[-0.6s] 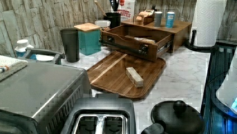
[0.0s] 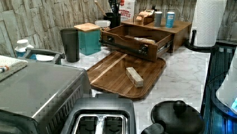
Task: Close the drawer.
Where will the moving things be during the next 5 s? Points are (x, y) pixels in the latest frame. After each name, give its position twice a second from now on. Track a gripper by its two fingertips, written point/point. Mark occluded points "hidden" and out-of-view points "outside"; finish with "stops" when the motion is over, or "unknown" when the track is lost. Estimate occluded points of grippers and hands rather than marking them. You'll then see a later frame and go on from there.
wooden drawer with black handle: (137, 41) (137, 41) (137, 41) (137, 41) (137, 41) (137, 41) (138, 40) (139, 40) (143, 38) (149, 35) (153, 32)
black robot gripper: (115, 14)/(117, 14) (112, 22)/(114, 22) (109, 29)/(111, 29) (107, 37)/(109, 37) (110, 48)/(112, 48) (112, 54)/(115, 54) (116, 56)/(118, 56) (120, 53)/(122, 53) (124, 49)/(127, 49) (132, 45)/(134, 45) (138, 41)/(140, 41)

